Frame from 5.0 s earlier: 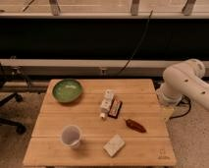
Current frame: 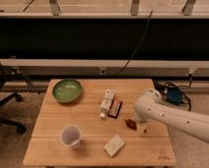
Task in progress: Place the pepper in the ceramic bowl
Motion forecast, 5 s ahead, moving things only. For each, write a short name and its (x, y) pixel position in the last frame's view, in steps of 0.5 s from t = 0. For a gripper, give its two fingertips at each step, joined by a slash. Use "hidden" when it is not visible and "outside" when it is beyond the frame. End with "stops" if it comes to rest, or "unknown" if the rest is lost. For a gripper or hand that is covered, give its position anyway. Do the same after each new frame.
dark red pepper: (135, 126) (135, 125) (135, 125) (135, 124) (132, 121) (130, 117) (127, 114) (125, 110) (122, 107) (120, 104) (118, 100)
robot's right gripper: (138, 133)/(135, 112) (138, 132)/(136, 114) (138, 133)/(135, 114) (137, 135)/(133, 115) (135, 128)/(134, 121) (134, 124)/(134, 123) (132, 119)/(132, 117) (131, 115)/(130, 114) (127, 110)/(127, 109) (124, 106)/(124, 105) (118, 101)/(117, 100)

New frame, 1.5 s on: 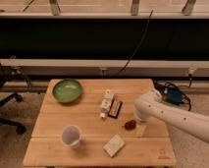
dark red pepper: (135, 124) (132, 121) (130, 117) (127, 114) (125, 110) (122, 107) (120, 104) (118, 100) (116, 99) (114, 98) (112, 97)
robot's right gripper: (137, 135)/(133, 115) (135, 128)/(134, 121) (134, 124)/(134, 123) (132, 119)/(132, 117) (131, 115)/(130, 114) (127, 110)/(127, 109) (124, 106)/(124, 105) (118, 101)/(117, 100) (112, 99)/(112, 98) (112, 98)/(112, 97) (107, 99)/(106, 95)

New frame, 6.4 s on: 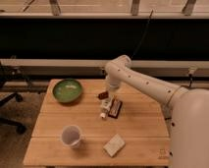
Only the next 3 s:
dark red pepper: (107, 94) (103, 93) (92, 91) (85, 90) (80, 88) (76, 88) (74, 88)
robot's right gripper: (108, 98)/(106, 93) (104, 94)/(104, 93) (93, 92)/(92, 91) (87, 91)/(86, 90) (81, 88)/(80, 88) (77, 90)/(75, 87) (78, 94)/(67, 84)

